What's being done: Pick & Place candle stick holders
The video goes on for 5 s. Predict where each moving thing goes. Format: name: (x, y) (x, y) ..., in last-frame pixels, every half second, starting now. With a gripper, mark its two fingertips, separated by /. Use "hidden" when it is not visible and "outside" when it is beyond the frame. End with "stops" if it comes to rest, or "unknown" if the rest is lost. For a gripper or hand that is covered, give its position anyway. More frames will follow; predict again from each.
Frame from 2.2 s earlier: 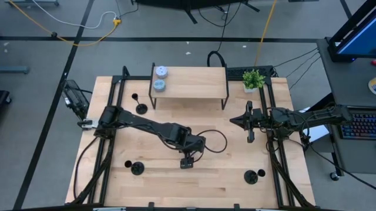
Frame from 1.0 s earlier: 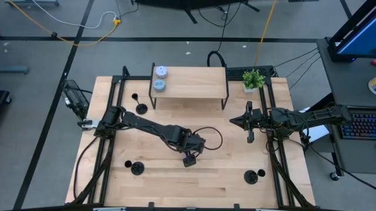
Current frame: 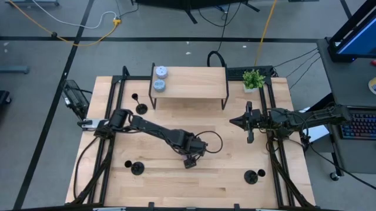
robot's left gripper: (186, 146)/(190, 160) (185, 148)/(189, 160) (185, 149)/(189, 159) (185, 127)/(190, 136) (177, 89)/(186, 96) (170, 73)/(178, 79) (169, 76)/(177, 83) (170, 76)/(177, 84) (169, 75)/(177, 83) (169, 72)/(176, 80) (156, 72)/(165, 80)

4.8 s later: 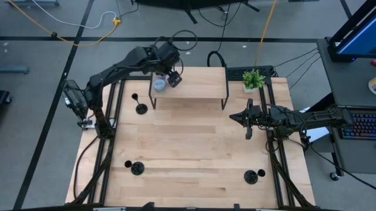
black candlestick holder: (139, 105) (139, 105) (139, 105) (139, 105) (139, 105) (139, 105) (138, 105) (145, 110) (169, 123) (186, 130) (193, 129)
robot's left gripper: (168, 66)/(176, 75) (148, 76)/(157, 83) (128, 87)/(139, 91) (120, 93)/(131, 97) (125, 94)/(135, 97) (133, 99)/(135, 99) (132, 101)/(132, 102) (133, 108)/(133, 109) (153, 121)/(153, 121) (177, 122)/(177, 122) (183, 121)/(183, 121)
robot's right gripper: (229, 116)/(229, 116) (229, 117)/(229, 116) (229, 117)/(229, 117) (229, 117)/(229, 117) (229, 117)/(229, 117) (229, 117)/(229, 117) (229, 117)/(229, 116) (229, 113)/(229, 113) (220, 114)/(220, 114) (206, 117)/(206, 117) (199, 122)/(199, 122)

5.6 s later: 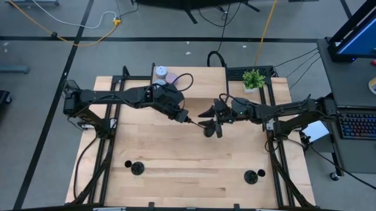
black candlestick holder: (201, 127) (201, 126) (201, 124) (202, 124) (202, 124) (202, 124) (202, 124) (201, 124) (200, 124) (200, 121) (200, 97)
robot's left gripper: (189, 120)/(189, 120) (191, 118)/(191, 118) (190, 119)/(190, 119) (189, 119)/(189, 119) (190, 119)/(190, 119) (189, 120)/(189, 120) (189, 119)/(190, 119) (188, 117)/(192, 119) (183, 113)/(188, 116) (166, 109)/(171, 113) (154, 105)/(161, 110)
robot's right gripper: (198, 123)/(198, 117) (193, 125)/(194, 118) (190, 123)/(191, 118) (190, 122)/(191, 119) (188, 124)/(188, 122) (188, 122)/(188, 121) (188, 121)/(188, 121) (189, 122)/(189, 121) (189, 121)/(189, 121) (189, 117)/(189, 116) (192, 89)/(192, 88)

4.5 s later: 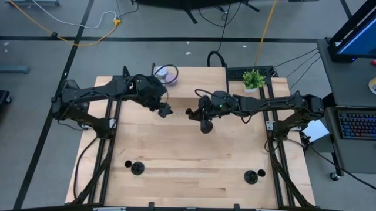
black candlestick holder: (200, 121) (200, 97) (211, 75) (218, 61) (217, 63) (217, 61) (217, 62) stops
robot's left gripper: (166, 109)/(171, 113) (154, 105)/(161, 110) (153, 109)/(160, 113) (154, 109)/(161, 113) (158, 109)/(165, 113) stops
robot's right gripper: (189, 117)/(189, 116) (192, 89)/(192, 88) (203, 59)/(204, 58) (215, 51)/(215, 50) (213, 53)/(213, 53) (214, 52)/(215, 51) (214, 53)/(215, 52) stops

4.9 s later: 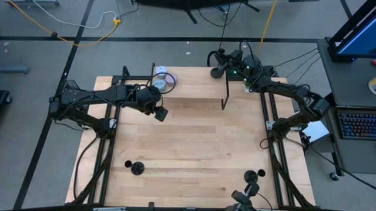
robot's left gripper: (159, 110)/(165, 114) (159, 110)/(166, 113) (159, 109)/(166, 114) (159, 109)/(166, 114) (159, 110)/(166, 115) (162, 123)/(166, 130) (156, 141)/(159, 148) (126, 154)/(133, 159) (123, 158)/(130, 163) (119, 155)/(126, 161) (122, 156)/(130, 163)
robot's right gripper: (215, 55)/(216, 54) (215, 57)/(216, 56) (213, 58)/(216, 56) (214, 60)/(219, 56) (224, 70)/(228, 65) (231, 77)/(231, 77) (230, 85)/(230, 85) (233, 87)/(233, 87) stops

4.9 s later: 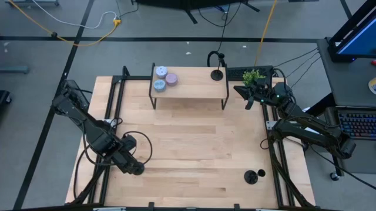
black candlestick holder: (135, 168) (135, 168) (150, 154) (165, 141) (184, 124) (198, 117) (202, 116) (202, 116) (203, 120) stops
robot's left gripper: (122, 156)/(129, 163) (126, 159)/(130, 163) (135, 162)/(135, 162) (156, 142)/(156, 142) (172, 116)/(172, 116) (191, 109)/(191, 109) (191, 108)/(191, 109) (192, 109)/(192, 109) (194, 113)/(194, 114) stops
robot's right gripper: (233, 87)/(233, 87) (233, 87)/(233, 87) (234, 86)/(234, 86) (235, 84)/(235, 84) (232, 90)/(233, 90) (222, 104)/(222, 99) (203, 115)/(202, 109) (196, 119)/(195, 113) (195, 118)/(194, 113) stops

